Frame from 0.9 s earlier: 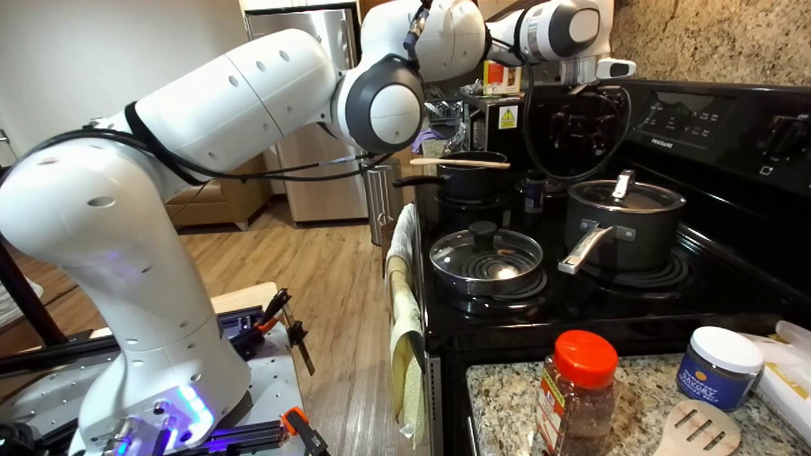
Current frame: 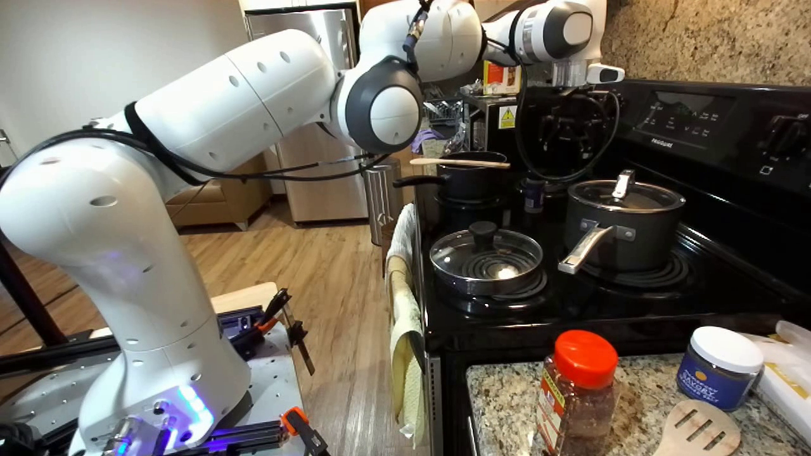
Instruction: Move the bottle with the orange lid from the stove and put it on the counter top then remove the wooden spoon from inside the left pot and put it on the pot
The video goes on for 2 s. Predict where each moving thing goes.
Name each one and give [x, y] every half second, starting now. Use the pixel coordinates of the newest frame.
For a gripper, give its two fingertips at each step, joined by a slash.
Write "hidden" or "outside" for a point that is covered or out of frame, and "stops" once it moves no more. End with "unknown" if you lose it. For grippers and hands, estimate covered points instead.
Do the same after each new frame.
gripper: [581, 169]/[552, 162] [571, 164]/[543, 157] [579, 151]/[553, 143] stops

